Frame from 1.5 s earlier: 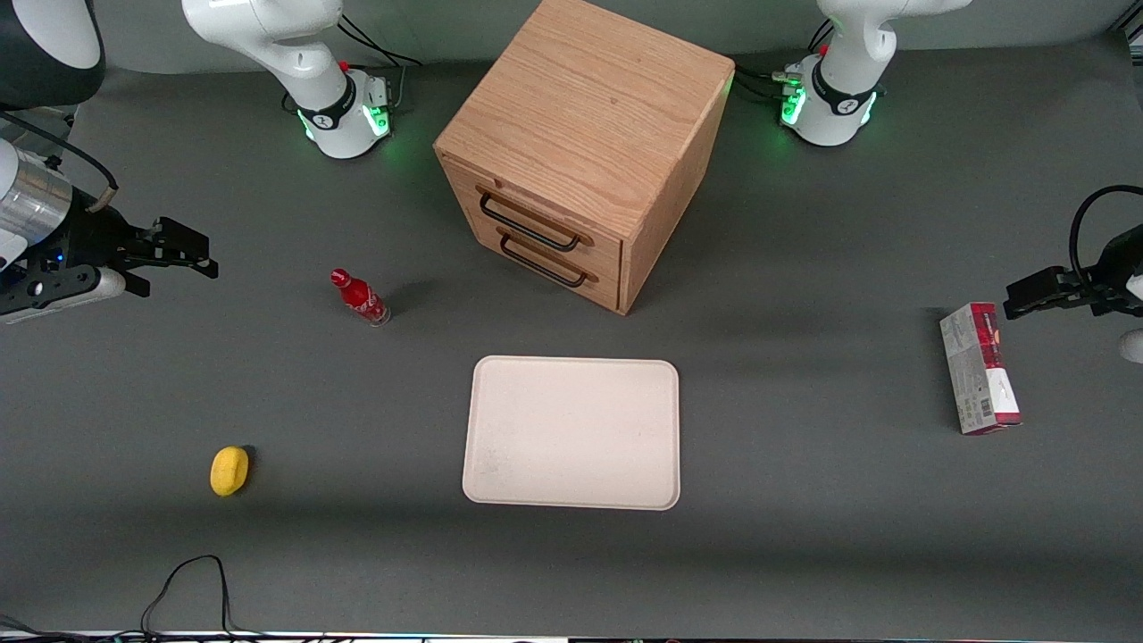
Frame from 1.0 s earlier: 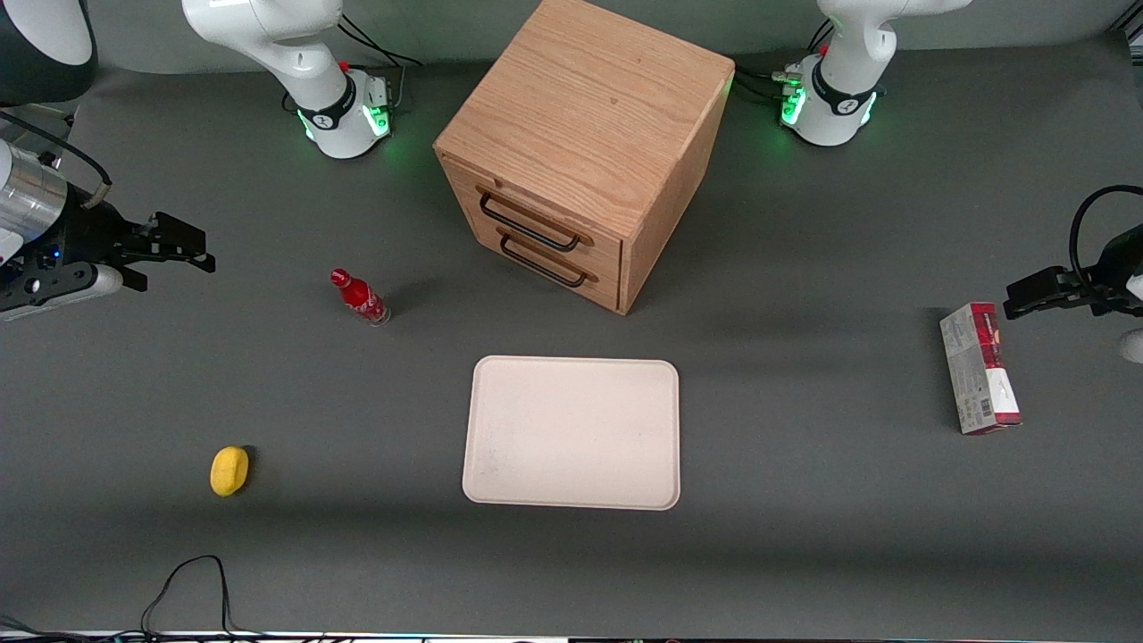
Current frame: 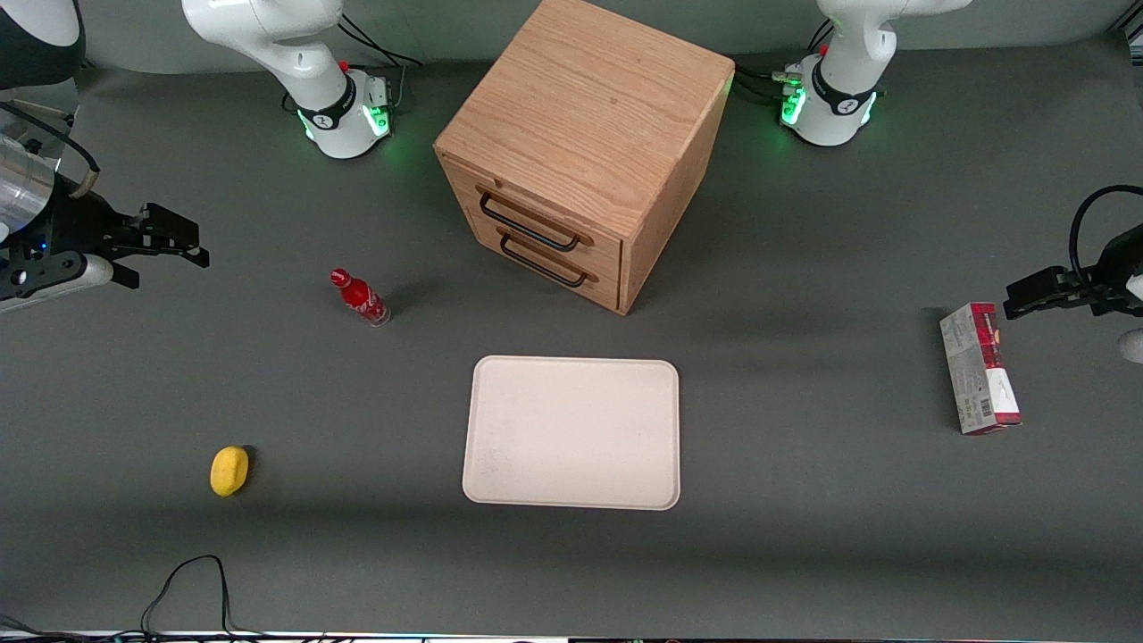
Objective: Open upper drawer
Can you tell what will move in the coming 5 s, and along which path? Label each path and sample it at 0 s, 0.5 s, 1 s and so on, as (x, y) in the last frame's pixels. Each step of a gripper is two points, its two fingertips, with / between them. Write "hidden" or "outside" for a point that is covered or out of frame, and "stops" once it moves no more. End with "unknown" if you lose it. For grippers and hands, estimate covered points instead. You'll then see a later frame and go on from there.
wooden upper drawer with black handle: (571, 157) (571, 157) (571, 157) (571, 157) (571, 157) (571, 157) (571, 157) (571, 157) (569, 162) (556, 182) (543, 204)
gripper: (142, 282)/(206, 262) (201, 282)/(264, 253) (324, 286)/(372, 235) (434, 289)/(459, 229) (489, 283)/(506, 227) (505, 276)/(521, 221) (511, 276)/(527, 223) (516, 279)/(532, 228) (512, 288)/(530, 237) (498, 307)/(518, 256) (479, 334)/(503, 285)

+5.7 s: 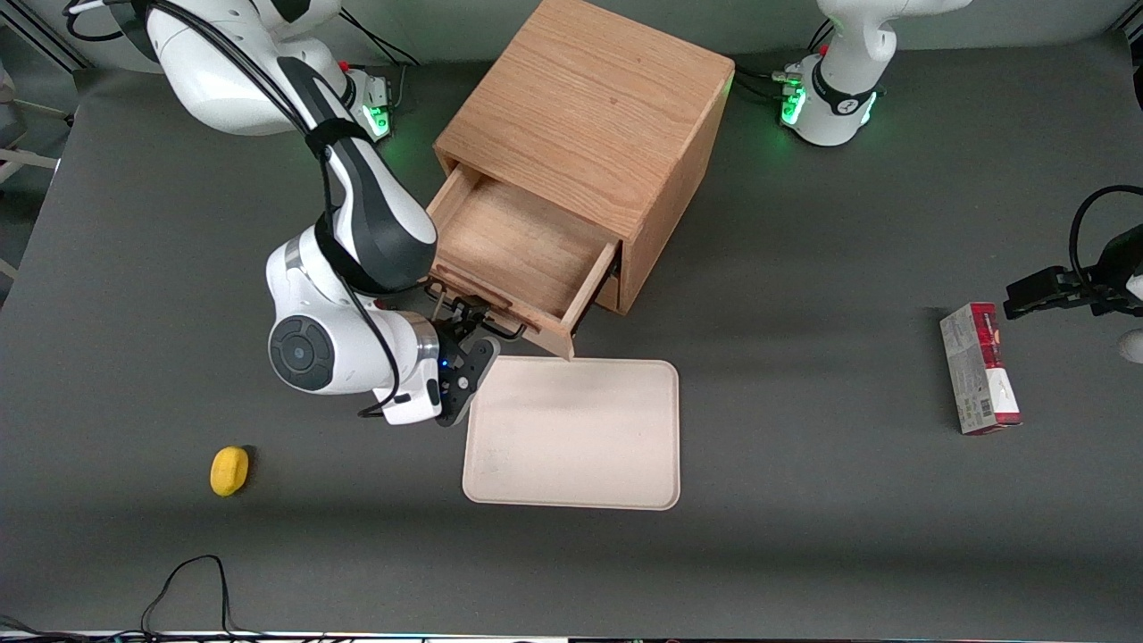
wooden upper drawer with black handle: (523, 236) (513, 253) (503, 268) (496, 279) (494, 283) stops
gripper: (460, 371)/(487, 323) (439, 390)/(469, 343) (422, 402)/(453, 356) (415, 416)/(446, 369) (410, 427)/(442, 379) (403, 433)/(435, 386) (394, 439)/(428, 391) (368, 429)/(405, 376) (262, 372)/(311, 323) (207, 311)/(270, 289) (177, 297)/(240, 278)

